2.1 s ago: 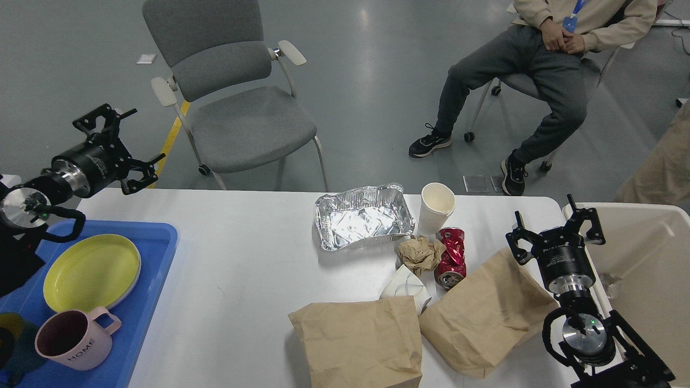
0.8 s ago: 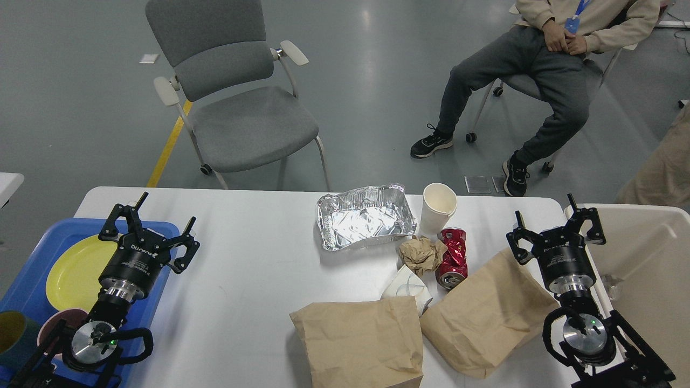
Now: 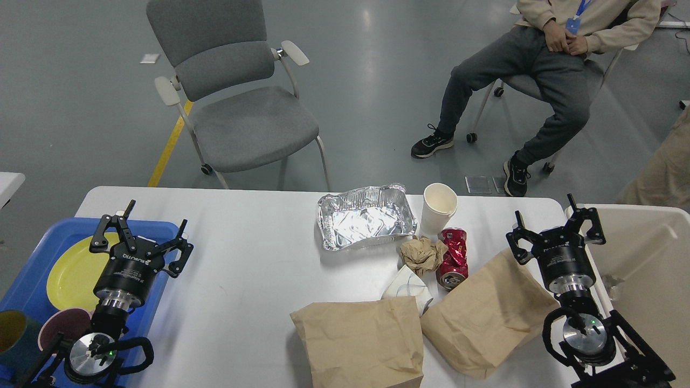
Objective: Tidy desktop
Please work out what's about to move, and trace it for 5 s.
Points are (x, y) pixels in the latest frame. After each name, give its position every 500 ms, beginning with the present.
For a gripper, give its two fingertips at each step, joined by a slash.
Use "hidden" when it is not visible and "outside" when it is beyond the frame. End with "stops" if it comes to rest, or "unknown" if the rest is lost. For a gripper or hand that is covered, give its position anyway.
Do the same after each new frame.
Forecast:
robot's left gripper: (138, 201)/(184, 219) (138, 185)/(183, 204) (137, 177)/(182, 194) stops
robot's right gripper: (570, 194)/(522, 209) (569, 194)/(522, 209) (569, 194)/(522, 209) (569, 194)/(522, 210) (570, 194)/(523, 209) (570, 194)/(523, 209) (568, 191)/(521, 206) (589, 183)/(539, 197) (556, 193)/(511, 211) (547, 193)/(503, 212) (558, 176)/(513, 197)

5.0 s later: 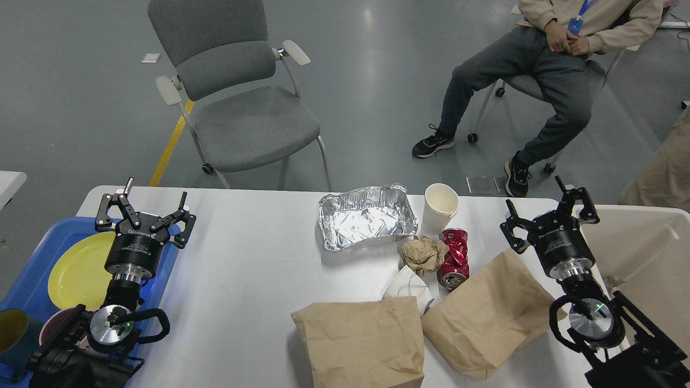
brown paper bag: (492, 314) (492, 314) (492, 314) (492, 314) (492, 314) (492, 314) (492, 314) (489, 315) (487, 321) (498, 315) (540, 282)
robot's right gripper: (558, 176)/(513, 197) (528, 173)/(515, 212) (513, 185)/(550, 208) (517, 231)/(579, 236) (510, 241)/(574, 244) (521, 270)/(575, 286) (508, 307)/(549, 335) (496, 326)/(498, 327) (505, 334)/(505, 334) (512, 334)/(512, 334) (566, 282)/(566, 282)

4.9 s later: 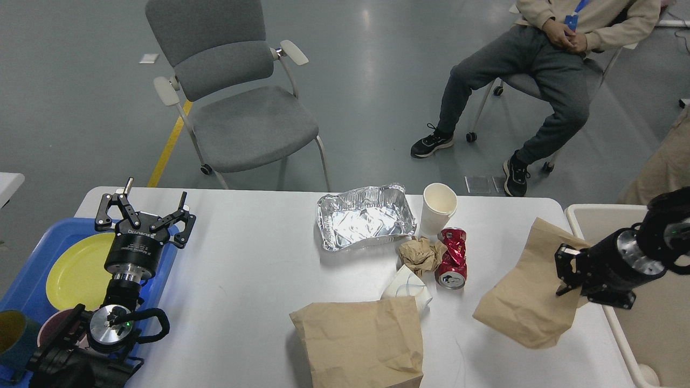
brown paper bag: (533, 286) (567, 267) (640, 246) (668, 282) (665, 315) (662, 328) (658, 336) (644, 349) stops
robot's right gripper: (554, 293)/(554, 293) (591, 267)/(591, 267) (666, 252)/(666, 252) outside (682, 325)/(682, 325) (669, 344)/(669, 344) (651, 335)/outside (653, 333)/outside (656, 312)/outside (633, 256)/(688, 279) (549, 224)/(611, 238)

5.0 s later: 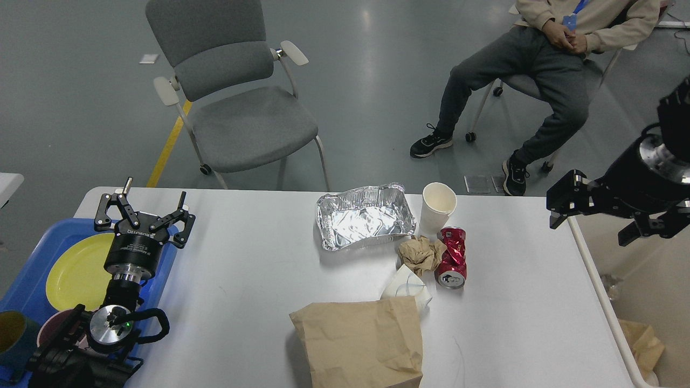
brown paper bag: (361, 344) (361, 344) (361, 344) (358, 345) (356, 347) (359, 351) (365, 352) (370, 348) (400, 320) (478, 276) (585, 259)
robot's right gripper: (548, 224)/(611, 238) (490, 228)/(557, 234) (429, 286)/(488, 290) (387, 342)/(434, 343) (366, 355)/(407, 359) (386, 367)/(391, 367) (397, 371)/(397, 371) (403, 379)/(403, 379) (433, 333)/(433, 333) (492, 260)/(492, 260) (621, 240)/(621, 240)

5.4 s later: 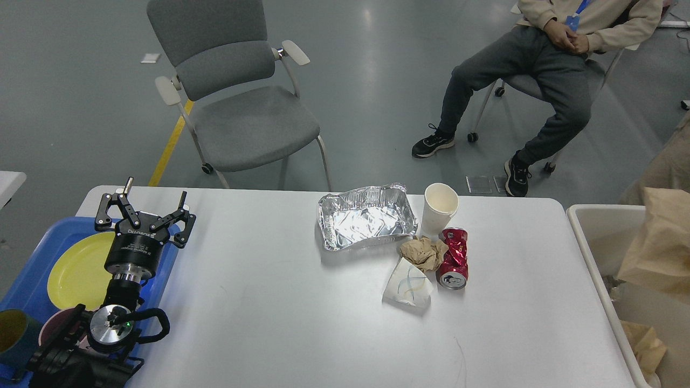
brown paper bag: (666, 246) (663, 290) (656, 312) (654, 310) (640, 329) (635, 334) stops
robot's right gripper: outside outside (676, 346)/(676, 346) (649, 333)/outside (656, 327)/outside (657, 291)/outside (565, 219)/(623, 229) (495, 249)/(560, 245) (478, 237)/(539, 232) (421, 249)/(468, 253) (412, 280)/(450, 292)

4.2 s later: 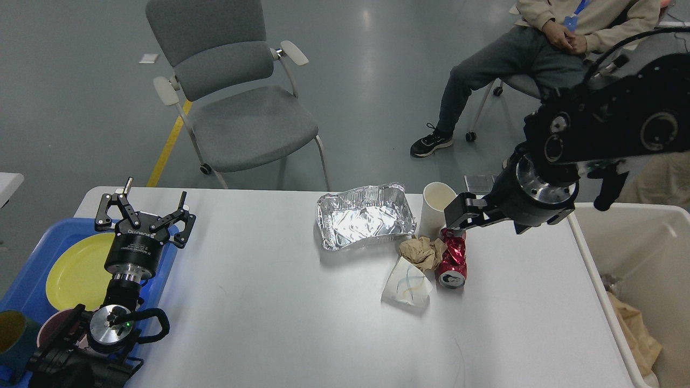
flattened white paper cup: (406, 285) (406, 285) (406, 285) (406, 287) (405, 295) (408, 295) (462, 276) (516, 257) (627, 261) (680, 303) (661, 332)
robot's right gripper: (454, 231)/(510, 229) (414, 271)/(456, 280) (408, 285)/(440, 299) (418, 291)/(418, 291) (415, 298)/(415, 298) (418, 296)/(418, 296) (482, 263)/(482, 263) (530, 253)/(530, 253) (653, 261)/(653, 261) outside (683, 342)/(683, 342)

